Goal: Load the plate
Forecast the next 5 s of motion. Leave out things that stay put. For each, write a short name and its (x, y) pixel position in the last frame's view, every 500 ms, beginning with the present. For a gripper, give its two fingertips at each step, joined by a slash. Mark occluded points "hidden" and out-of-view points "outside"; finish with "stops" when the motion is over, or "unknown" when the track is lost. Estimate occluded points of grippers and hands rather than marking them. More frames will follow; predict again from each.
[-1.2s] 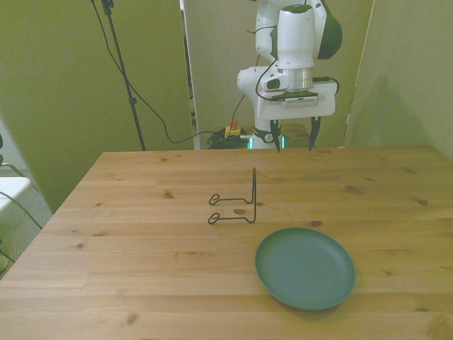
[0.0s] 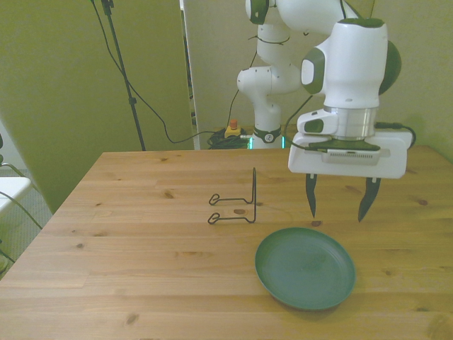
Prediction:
green plate: (305, 269) (305, 269) (305, 269) (305, 269) (305, 269) (305, 269) (304, 269) (299, 259) (310, 257) (328, 233) (315, 183)
robot gripper: (314, 217)/(359, 222) (325, 242)/(371, 249) (337, 256)/(382, 265) (328, 261)/(370, 275) (320, 259)/(360, 273) (323, 259)/(356, 272) (332, 264)/(350, 268) (339, 267)/(346, 268) (354, 263)/(359, 263) (373, 225)/(378, 227) (352, 160)/(360, 163)

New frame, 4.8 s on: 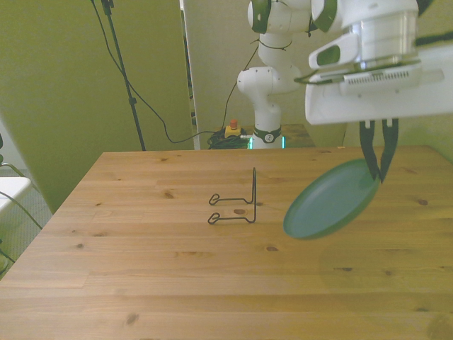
green plate: (332, 199) (289, 159) (262, 137) (262, 144) (248, 131) (240, 138) (237, 148) (235, 159) (234, 167) (235, 170) (239, 184)
robot gripper: (374, 180)/(382, 183) (318, 129)/(327, 133) (281, 101)/(290, 104) (273, 108)/(282, 110) (252, 100)/(261, 100) (241, 111)/(249, 110) (238, 125)/(246, 124) (235, 139)/(243, 138) (236, 149)/(243, 149) (237, 153)/(245, 152) (238, 159)/(252, 152)

